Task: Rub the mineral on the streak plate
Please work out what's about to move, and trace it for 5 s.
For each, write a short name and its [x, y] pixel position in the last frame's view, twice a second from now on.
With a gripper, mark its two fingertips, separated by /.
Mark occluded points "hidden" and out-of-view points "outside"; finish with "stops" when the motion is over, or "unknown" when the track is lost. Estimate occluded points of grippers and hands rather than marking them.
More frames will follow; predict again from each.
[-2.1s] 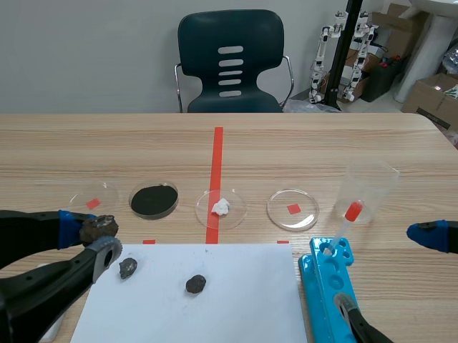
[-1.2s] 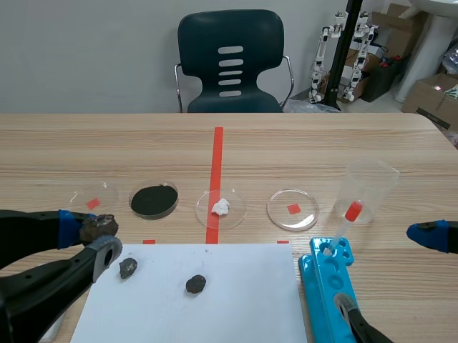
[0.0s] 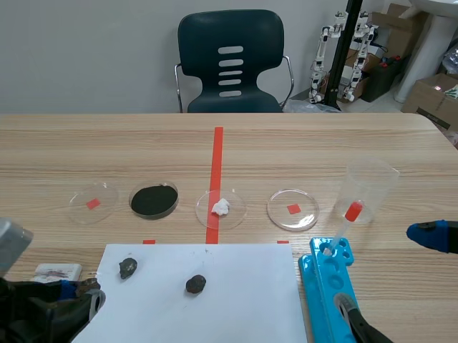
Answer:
robot's left gripper: [92, 288]/[100, 292] [59, 277]/[68, 278] [44, 259]/[53, 259] [39, 267]/[48, 265] [54, 269]/[62, 268] [52, 271]/[61, 270] [59, 269]/[67, 268] [53, 268]/[61, 267] [43, 270]/[52, 269] [72, 271]/[80, 270] [38, 271]/[47, 270]

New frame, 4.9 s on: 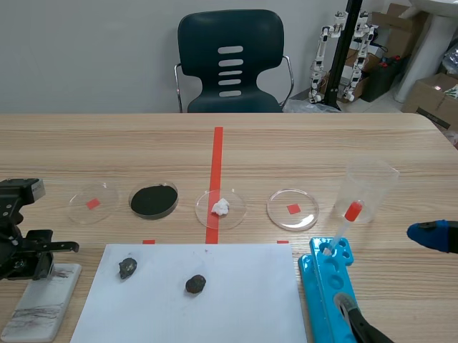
dark brown mineral: hidden hidden hidden hidden hidden hidden [101, 207] [125, 172] [145, 145] [145, 151] [145, 151]
robot's left gripper: [39, 271]/[48, 270] [68, 271]/[76, 270] [29, 272]/[39, 271] [65, 270]/[72, 269] [63, 228]/[71, 228] [56, 217]/[63, 218] [120, 200]/[127, 206] [153, 146]/[162, 156] [153, 145]/[163, 155] [153, 152]/[163, 162] [153, 152]/[163, 162]

